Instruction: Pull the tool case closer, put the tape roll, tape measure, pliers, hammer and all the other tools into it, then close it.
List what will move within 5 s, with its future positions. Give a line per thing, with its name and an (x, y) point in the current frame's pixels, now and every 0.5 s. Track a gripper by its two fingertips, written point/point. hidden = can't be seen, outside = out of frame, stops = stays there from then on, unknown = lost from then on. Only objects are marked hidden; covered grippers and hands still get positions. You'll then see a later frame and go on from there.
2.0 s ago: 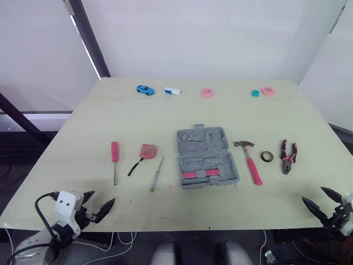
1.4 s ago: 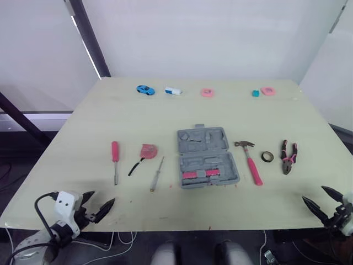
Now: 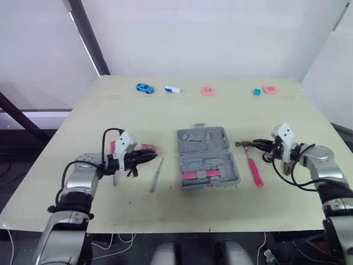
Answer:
grey tool case: (206, 157) (206, 157) (206, 157) (206, 157) (206, 157) (205, 158) (203, 162) (202, 170) (202, 180) (203, 193) (205, 197)
left gripper: (155, 150)/(158, 155) (167, 155)/(168, 157) (170, 157)/(171, 158) (173, 158)/(174, 159) (178, 156)/(178, 158) (179, 155)/(179, 157) (178, 159)/(178, 161) (177, 165)/(176, 167) (175, 174)/(175, 176) (176, 186)/(175, 187) (177, 190)/(176, 191)
right gripper: (252, 141)/(247, 144) (236, 149)/(235, 151) (227, 149)/(226, 150) (225, 149)/(223, 150) (224, 149)/(223, 150) (224, 150)/(223, 151) (225, 156)/(224, 157) (225, 164)/(224, 165) (225, 174)/(225, 176) (228, 186)/(228, 187) (230, 190)/(230, 192)

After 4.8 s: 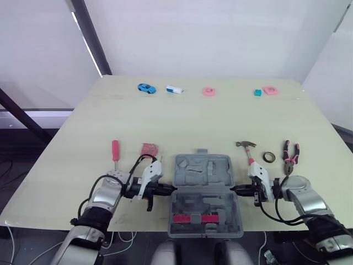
grey tool case: (205, 195) (205, 200) (205, 205) stops
left gripper: (177, 188)/(176, 190) (177, 191)/(176, 193) (177, 197)/(176, 199) (177, 200)/(177, 201) (178, 199)/(177, 201) (178, 197)/(178, 199) (179, 197)/(178, 199) (165, 192)/(166, 194) (149, 187)/(150, 188) (127, 185)/(133, 189) (101, 185)/(115, 194)
right gripper: (230, 188)/(230, 190) (231, 194)/(231, 195) (232, 199)/(232, 201) (233, 200)/(233, 202) (233, 200)/(233, 202) (233, 200)/(233, 202) (233, 200)/(233, 202) (253, 197)/(253, 199) (278, 194)/(277, 196) (306, 192)/(300, 196) (336, 190)/(321, 200)

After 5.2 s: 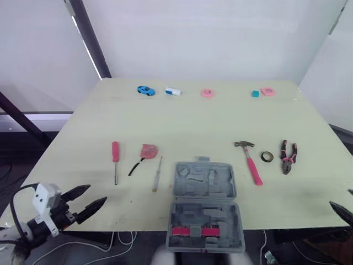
left gripper: (91, 185)/(108, 197) (135, 164)/(144, 184) (169, 154)/(174, 178) (177, 157)/(183, 185) (167, 160)/(175, 186) (158, 162)/(167, 187) (148, 165)/(160, 187) (138, 168)/(152, 188) (130, 170)/(146, 189) stops
right gripper: (347, 190)/(329, 202) (301, 168)/(292, 186) (273, 150)/(273, 169) (258, 158)/(268, 173) (241, 157)/(248, 169) (223, 157)/(229, 166) (206, 159)/(212, 166) (190, 165)/(196, 174) (177, 170)/(185, 180) (179, 170)/(187, 179) (181, 169)/(189, 178)

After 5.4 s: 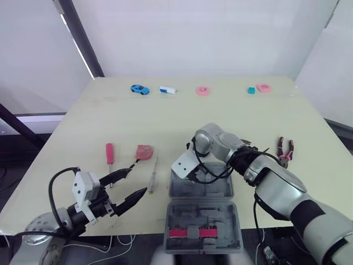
left gripper: (132, 168)/(147, 187) (132, 169)/(147, 187) (132, 169)/(147, 188) (133, 169)/(148, 187) (134, 168)/(149, 187) (134, 168)/(149, 186) (134, 166)/(148, 186) (135, 165)/(147, 185) (135, 164)/(147, 184) (128, 168)/(141, 186) (117, 174)/(132, 190)
right gripper: (182, 168)/(190, 177) (180, 169)/(190, 178) (179, 169)/(188, 179) (176, 167)/(185, 177) (173, 165)/(181, 176) (171, 163)/(178, 174) (176, 159)/(174, 172) (178, 162)/(174, 174) (178, 161)/(174, 174) (209, 155)/(203, 166) (264, 159)/(254, 167)

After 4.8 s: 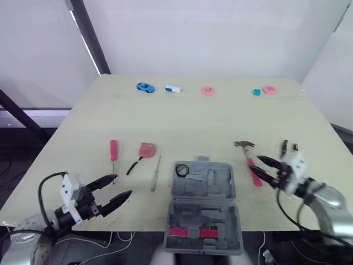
pink tape measure: (147, 152) (147, 152) (147, 152) (147, 152) (147, 152) (146, 154) (143, 168) (141, 181) (138, 195) (136, 207) (138, 208)
left gripper: (118, 175)/(132, 190) (116, 173)/(130, 188) (113, 172)/(128, 186) (111, 170)/(126, 184) (127, 165)/(138, 171) (140, 163)/(146, 164) (138, 178)/(143, 179) (137, 192)/(140, 194) (135, 208)/(138, 209) (132, 221)/(136, 225) (125, 221)/(135, 235)
right gripper: (256, 156)/(248, 165) (275, 163)/(263, 172) (294, 169)/(279, 179) (313, 176)/(294, 187) (287, 167)/(273, 185) (265, 160)/(255, 184) (260, 161)/(252, 187) (255, 163)/(248, 190) (250, 164)/(245, 192) (245, 165)/(242, 197) (238, 176)/(240, 210)

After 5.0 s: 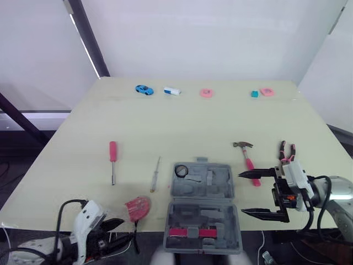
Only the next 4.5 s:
pink tape measure: (138, 208) (138, 208) (138, 208) (137, 207) (143, 196) (174, 168) (212, 166) (228, 181) (244, 196) (253, 207)
left gripper: (125, 221)/(135, 235) (126, 197)/(134, 220) (134, 194)/(141, 217) (138, 196)/(146, 219) (144, 186)/(150, 206) (174, 156)/(178, 179) (210, 154)/(212, 179) (204, 160)/(203, 189) (197, 167)/(193, 200) (193, 172)/(187, 207)
right gripper: (238, 176)/(240, 210) (237, 174)/(239, 208) (236, 172)/(238, 205) (236, 171)/(237, 204) (235, 169)/(236, 200) (231, 167)/(227, 188) (221, 177)/(213, 184) (235, 188)/(229, 193) (248, 198)/(244, 201) (256, 206)/(253, 208)

